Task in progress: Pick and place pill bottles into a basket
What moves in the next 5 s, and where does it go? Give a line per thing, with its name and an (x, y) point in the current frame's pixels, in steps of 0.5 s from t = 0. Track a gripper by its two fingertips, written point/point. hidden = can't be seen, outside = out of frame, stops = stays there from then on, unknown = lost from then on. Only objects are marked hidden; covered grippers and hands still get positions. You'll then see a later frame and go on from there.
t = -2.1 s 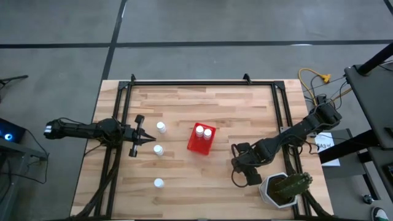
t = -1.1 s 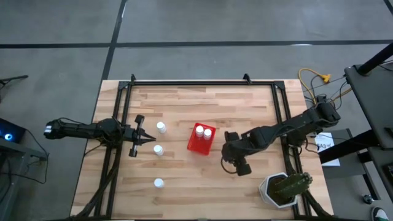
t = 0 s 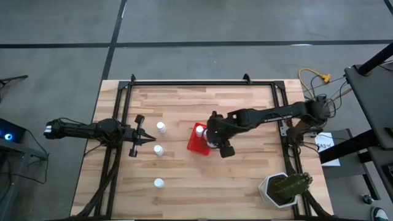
robot's right gripper: (214, 145)/(212, 139) (208, 145)/(206, 139) (206, 144)/(204, 138) (207, 142)/(205, 137) (207, 141)/(206, 135) (209, 142)/(207, 137) (209, 142)/(208, 136) (210, 142)/(208, 135) (210, 141)/(208, 134) (205, 141)/(203, 134) (192, 148)/(190, 142)

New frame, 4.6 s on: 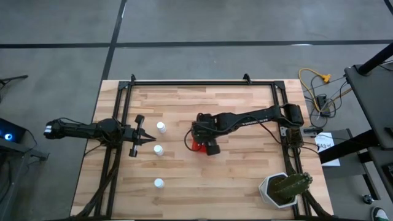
robot's right gripper: (204, 141)/(202, 134) (192, 147)/(190, 142) (190, 148)/(188, 144) (197, 143)/(196, 140) (211, 135)/(210, 132) (212, 127)/(211, 125) (212, 121)/(212, 119) (229, 121)/(228, 119) (246, 126)/(245, 124) (247, 132)/(247, 130) (251, 133)/(250, 131)

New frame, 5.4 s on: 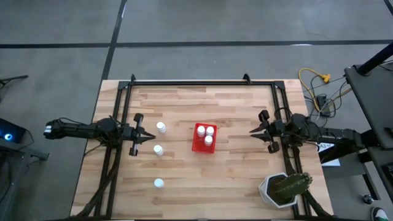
robot's left gripper: (156, 137)/(156, 137) (157, 135)/(157, 135) (162, 132)/(161, 136) (168, 136)/(166, 144) (176, 143)/(173, 151) (174, 156)/(170, 163) (175, 162)/(171, 169) (170, 172)/(164, 183) (168, 177)/(163, 189) (167, 181)/(162, 192) (166, 180)/(161, 192)

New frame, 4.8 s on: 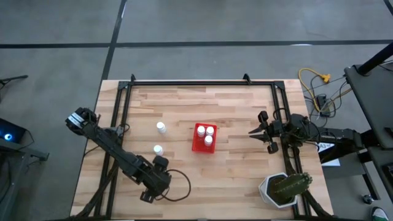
robot's left gripper: (166, 180)/(161, 192) (166, 180)/(161, 192) (166, 182)/(161, 194) (165, 183)/(161, 195) (164, 182)/(159, 194) (164, 182)/(160, 192) (164, 184)/(161, 190) (171, 174)/(169, 181) (182, 156)/(179, 163) (194, 147)/(191, 153) (200, 140)/(197, 146)

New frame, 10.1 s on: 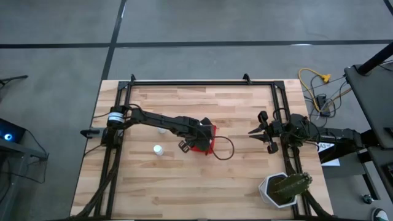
robot's left gripper: (204, 135)/(199, 140) (204, 133)/(199, 138) (207, 132)/(201, 138) (207, 132)/(201, 139) (207, 128)/(201, 134) (199, 126)/(195, 134) (181, 141)/(177, 151) (168, 144)/(165, 153) (168, 145)/(165, 154) (168, 146)/(165, 155) (164, 147)/(162, 156)

